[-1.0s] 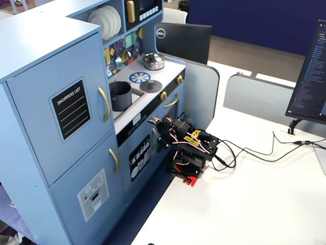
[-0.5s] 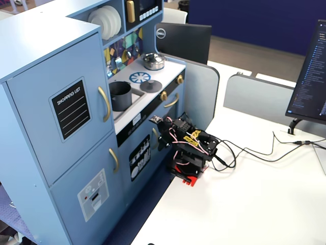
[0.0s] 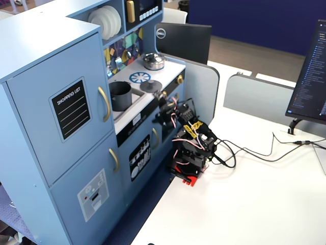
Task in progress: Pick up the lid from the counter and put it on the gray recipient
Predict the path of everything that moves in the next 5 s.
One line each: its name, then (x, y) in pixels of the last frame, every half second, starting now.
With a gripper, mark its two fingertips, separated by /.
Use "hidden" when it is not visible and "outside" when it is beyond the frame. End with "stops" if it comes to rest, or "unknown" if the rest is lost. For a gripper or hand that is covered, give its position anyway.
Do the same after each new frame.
gray round lid: (151, 86) (151, 86) (151, 86) (151, 86) (151, 86) (150, 85) (143, 78) (127, 74) (120, 84) (119, 86) (120, 87)
black robot gripper: (152, 121)/(155, 121) (152, 82)/(165, 80) (147, 84)/(160, 81) (142, 85)/(154, 82) (141, 85)/(151, 81) (145, 83)/(151, 80) (140, 76)/(144, 74) (124, 73)/(127, 70) (115, 83)/(117, 80) (113, 86)/(116, 82) (112, 88)/(115, 82)

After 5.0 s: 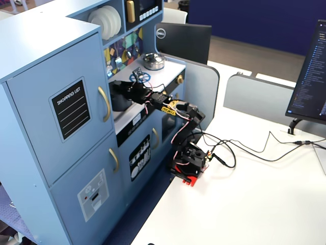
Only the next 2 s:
black robot gripper: (112, 88)/(115, 82) (110, 91)/(115, 82) (137, 103)/(143, 96) (151, 134)/(155, 137) (156, 148)/(158, 150)

